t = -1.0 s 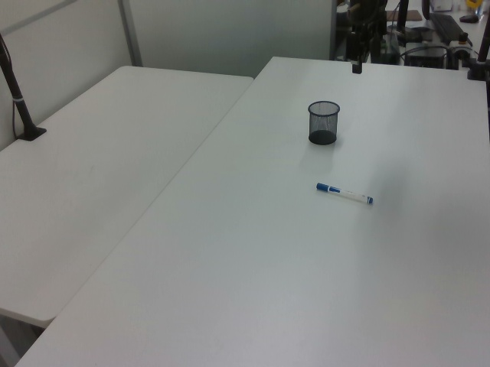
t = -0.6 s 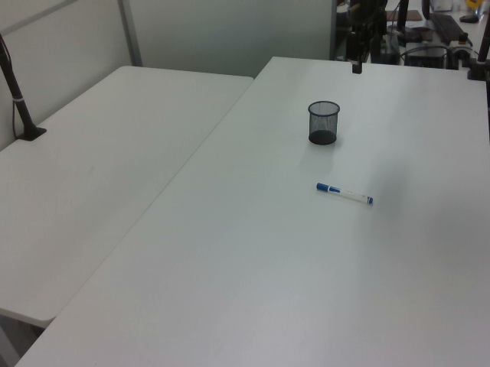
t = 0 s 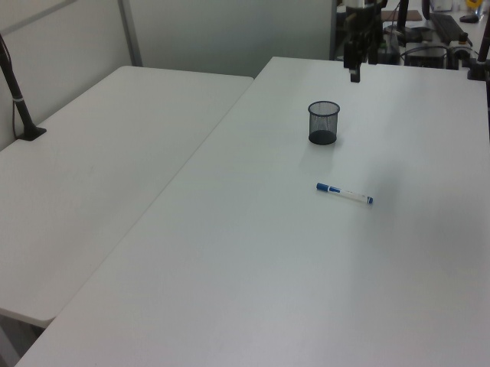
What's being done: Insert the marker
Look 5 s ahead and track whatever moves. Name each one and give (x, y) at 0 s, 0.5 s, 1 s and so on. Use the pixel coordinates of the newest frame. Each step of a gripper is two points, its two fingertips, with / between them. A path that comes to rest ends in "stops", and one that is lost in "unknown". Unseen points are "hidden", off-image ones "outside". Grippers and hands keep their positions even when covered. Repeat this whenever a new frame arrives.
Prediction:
blue and white marker: (345, 193) (345, 193) (345, 193) (345, 193) (345, 193) (338, 182) (323, 151) (307, 79) (303, 52) (314, 79) (323, 117)
gripper: (372, 66)/(356, 83) (357, 109)/(344, 126) (334, 147)/(322, 160) (332, 175)/(320, 190) (327, 186)/(320, 196) (324, 188)/(321, 192) (305, 143)/(302, 146) (292, 57)/(288, 59) (297, 32)/(293, 33) (306, 62)/(302, 63) (312, 69)/(302, 75)

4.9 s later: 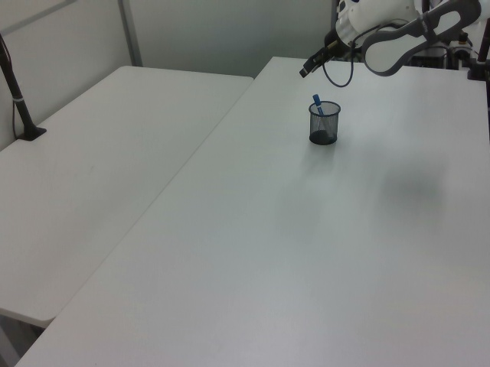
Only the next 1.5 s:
gripper: (311, 70)/(302, 75) (313, 58)/(294, 66) (326, 58)/(306, 68) (368, 67)/(352, 81)

